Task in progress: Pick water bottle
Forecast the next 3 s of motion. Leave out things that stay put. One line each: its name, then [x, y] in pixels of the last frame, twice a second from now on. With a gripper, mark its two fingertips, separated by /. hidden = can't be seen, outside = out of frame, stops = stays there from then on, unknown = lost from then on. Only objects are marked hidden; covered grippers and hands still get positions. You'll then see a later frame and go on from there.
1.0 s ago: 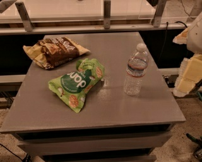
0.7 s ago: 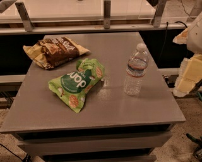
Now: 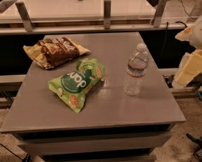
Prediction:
clear plastic water bottle: [136, 71] [136, 71] [136, 71] [136, 71] [138, 68] [140, 64] [142, 59]
robot gripper: [176, 37]/[175, 86] [165, 37]/[163, 79] [150, 41]/[150, 78] [134, 47]/[138, 80] [129, 48]/[133, 77] [129, 48]/[133, 70] [129, 48]/[133, 64]

